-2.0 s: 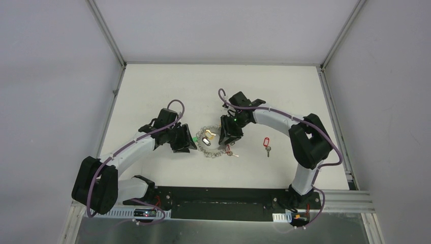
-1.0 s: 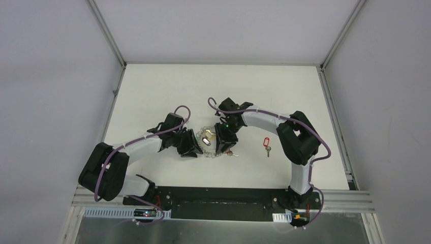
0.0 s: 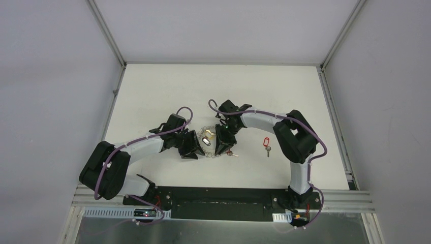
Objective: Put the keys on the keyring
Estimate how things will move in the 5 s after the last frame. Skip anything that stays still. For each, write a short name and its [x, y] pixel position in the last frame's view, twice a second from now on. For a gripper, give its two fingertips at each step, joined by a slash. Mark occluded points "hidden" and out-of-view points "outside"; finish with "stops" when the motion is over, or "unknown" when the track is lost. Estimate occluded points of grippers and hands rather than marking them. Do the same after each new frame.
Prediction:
large metal keyring with tagged keys: [213, 142] [213, 142] [213, 142] [213, 142] [218, 151] [214, 157] [217, 151] [216, 158] [220, 149] [220, 148] [220, 152]
robot's left gripper: [198, 156]/[205, 153] [198, 156]/[205, 153] [198, 154]/[204, 151] [195, 144]/[202, 143] [200, 132]/[205, 136] [215, 134]/[216, 145] [213, 138]/[213, 144] [217, 140]/[218, 148] [218, 139]/[219, 146] [218, 140]/[219, 143] [218, 142]/[218, 142]
robot's right gripper: [216, 153]/[219, 153] [216, 155]/[217, 155] [218, 153]/[218, 153] [219, 147]/[219, 147] [220, 138]/[220, 138] [217, 141]/[217, 141] [218, 144]/[218, 144] [217, 144]/[217, 144] [217, 144]/[217, 144] [217, 143]/[217, 143] [217, 144]/[217, 139]

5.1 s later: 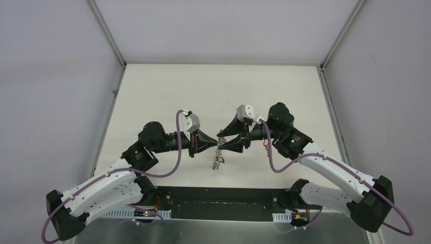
large metal keyring with tagged keys: [220, 152] [214, 154] [212, 152] [209, 151] [207, 150] [207, 149] [211, 151] [207, 149] [206, 149] [209, 152] [208, 156]
key with red tag: [267, 146] [267, 146] [267, 146] [267, 146] [267, 146] [267, 146] [267, 146] [267, 146] [266, 143] [257, 130] [243, 130]
robot's left gripper: [217, 141]/[218, 142] [212, 143]/[212, 143] [206, 145]/[206, 146] [208, 140]/[208, 141] [206, 139]/[207, 140] [207, 140]/[207, 140] [206, 140]/[206, 140] [205, 140]/[205, 140] [205, 139]/[205, 139] [204, 142]/[204, 143] [205, 147]/[205, 147]
robot's right gripper: [218, 147]/[217, 136] [226, 152]/[225, 129] [228, 154]/[229, 132] [242, 129]/[257, 128] [265, 140]/[276, 143] [263, 146]/[269, 148] [265, 144]/[270, 146] [266, 145]/[268, 146] [267, 145]/[267, 145] [257, 130]/[257, 130] [245, 127]/[245, 127]

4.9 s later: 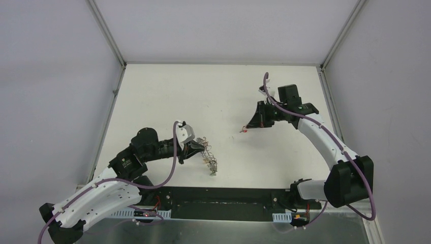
key with red tag: [244, 129] [231, 135] [218, 151] [213, 157] [213, 158] [214, 153] [209, 155] [210, 156] [211, 151] stops
robot's right gripper: [247, 126]/[247, 126] [231, 133]/[231, 133] [216, 148]/[216, 148] [213, 155]/[213, 155] [212, 156]/[212, 156] [214, 150]/[214, 150] [209, 154]/[209, 154] [210, 152]/[210, 152] [209, 146]/[209, 146] stops

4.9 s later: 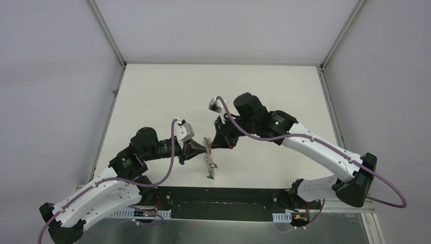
large metal keyring with tagged keys: [209, 157] [207, 158] [209, 158] [208, 159] [209, 160] [211, 159] [211, 161] [211, 162] [216, 164] stops
key with red tag: [210, 150] [211, 151] [211, 154] [210, 154] [211, 154] [212, 152] [212, 154] [212, 155] [217, 158] stops
robot's left gripper: [207, 148]/[207, 149] [207, 148]/[207, 149] [206, 149]/[206, 149] [206, 148]/[207, 149] [207, 149]/[207, 150] [208, 149]/[208, 150] [208, 150]/[208, 151] [208, 150]/[208, 151] [208, 145]/[210, 155] [212, 146]/[213, 154] [215, 148]/[216, 153]
robot's right gripper: [212, 145]/[212, 145] [212, 146]/[212, 146] [212, 150]/[212, 150] [214, 155]/[218, 146] [220, 159]/[221, 139] [213, 157]/[212, 145] [210, 152]/[210, 148] [210, 152]/[210, 152] [216, 152]/[216, 152] stops

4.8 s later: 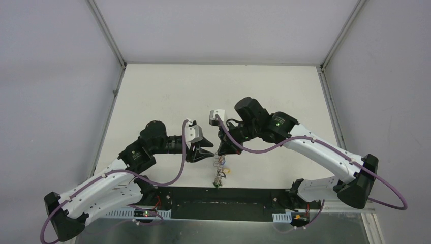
large metal keyring with tagged keys: [220, 164] [218, 164] [218, 164] [217, 163] [215, 161] [215, 158] stops
robot's right gripper: [218, 153]/[218, 153] [217, 152]/[217, 152] [217, 152]/[217, 152] [216, 152]/[216, 152] [219, 156]/[220, 141] [218, 153]/[218, 146] [217, 149]/[217, 149] [216, 149]/[216, 149] [221, 153]/[222, 142] [214, 150]/[214, 142] [213, 146]/[213, 146]

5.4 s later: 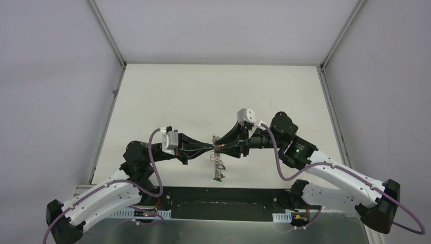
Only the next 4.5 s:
large metal keyring with tagged keys: [218, 158] [214, 157] [217, 159] [220, 161] [223, 162] [223, 164] [223, 164] [220, 163] [221, 160] [220, 157]
key with red tag: [218, 151] [216, 154] [219, 155] [222, 156] [225, 158] [226, 159] [226, 160] [224, 157] [223, 152] [222, 150]
robot's left gripper: [213, 145]/[213, 146] [212, 145]/[212, 146] [213, 146]/[213, 146] [207, 140]/[209, 153] [215, 146]/[216, 155] [222, 147]/[222, 153] [224, 151]/[224, 153] [222, 152]/[222, 153] [218, 145]/[218, 145] [219, 144]/[219, 144]
robot's right gripper: [215, 150]/[215, 143] [215, 148]/[215, 145] [214, 148]/[214, 148] [220, 151]/[220, 151] [226, 154]/[226, 154] [225, 155]/[225, 155] [225, 154]/[225, 154] [224, 154]/[226, 147] [226, 152]/[227, 142] [222, 145]/[222, 144]

